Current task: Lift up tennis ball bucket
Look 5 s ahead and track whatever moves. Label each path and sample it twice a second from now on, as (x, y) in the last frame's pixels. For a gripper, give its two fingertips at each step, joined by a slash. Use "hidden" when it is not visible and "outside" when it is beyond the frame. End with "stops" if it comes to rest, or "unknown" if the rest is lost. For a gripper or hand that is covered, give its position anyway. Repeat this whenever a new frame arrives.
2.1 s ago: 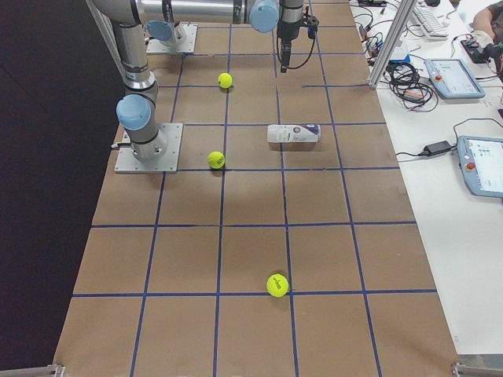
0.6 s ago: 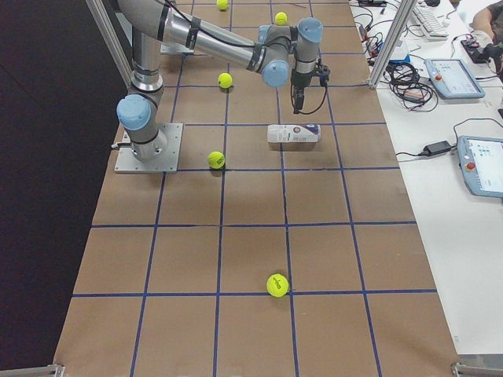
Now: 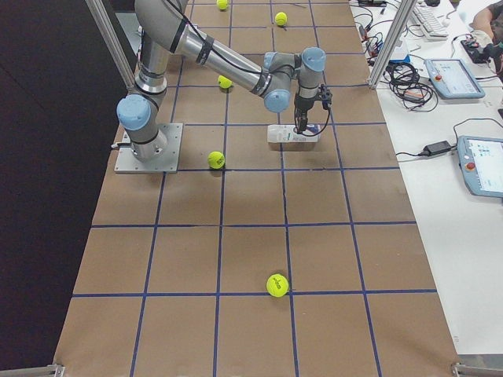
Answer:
white tennis ball can: (294, 134) (294, 134) (294, 134) (294, 133) (295, 131) (300, 113) (306, 92) (311, 79) (316, 73) (314, 76) (311, 82)
robot's right gripper: (298, 117)/(300, 133) (299, 122)/(300, 138) (300, 124)/(300, 140) (299, 126)/(300, 141) (301, 128)/(302, 139) (307, 115)/(308, 126) (309, 86)/(314, 96) (309, 70)/(321, 76) (310, 64)/(324, 65) (308, 70)/(322, 69) (302, 78)/(316, 77)

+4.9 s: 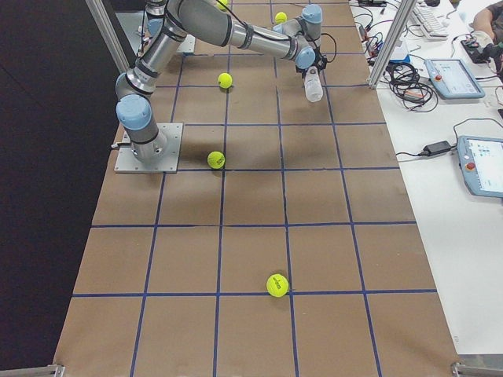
white tennis ball can: (312, 81) (309, 84) (310, 83) (310, 83) (310, 83) (310, 83) (311, 83) (311, 86) (312, 84) (313, 77) (314, 66)
robot's left gripper: outside outside outside (287, 7)/(291, 12) (301, 31)/(305, 33) (306, 48)/(311, 49) (308, 60)/(312, 58) (306, 65)/(310, 62) (307, 64)/(308, 64) (311, 50)/(311, 50) (312, 38)/(312, 38)
robot's right gripper: (303, 77)/(317, 75) (299, 81)/(313, 80) (300, 75)/(318, 72) (309, 57)/(329, 54) (308, 60)/(327, 67) (291, 63)/(301, 79) (287, 63)/(290, 79) (288, 66)/(291, 80) (284, 55)/(287, 69) (284, 55)/(287, 70) (287, 60)/(289, 76)

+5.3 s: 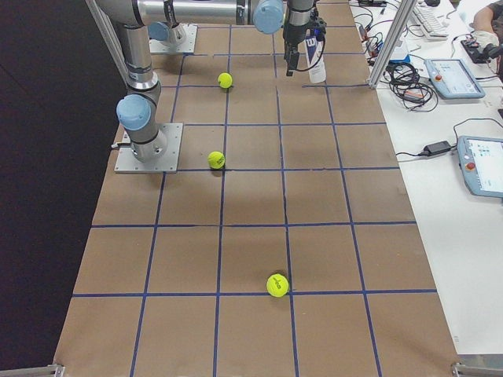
white tennis ball can: (315, 60) (309, 53) (304, 47) (304, 47) stops
robot's left gripper: (312, 35)/(312, 35) (305, 27)/(304, 28) (301, 26)/(301, 27) (303, 30)/(302, 30) (305, 29)/(303, 35) (305, 15)/(302, 25) outside outside outside outside outside

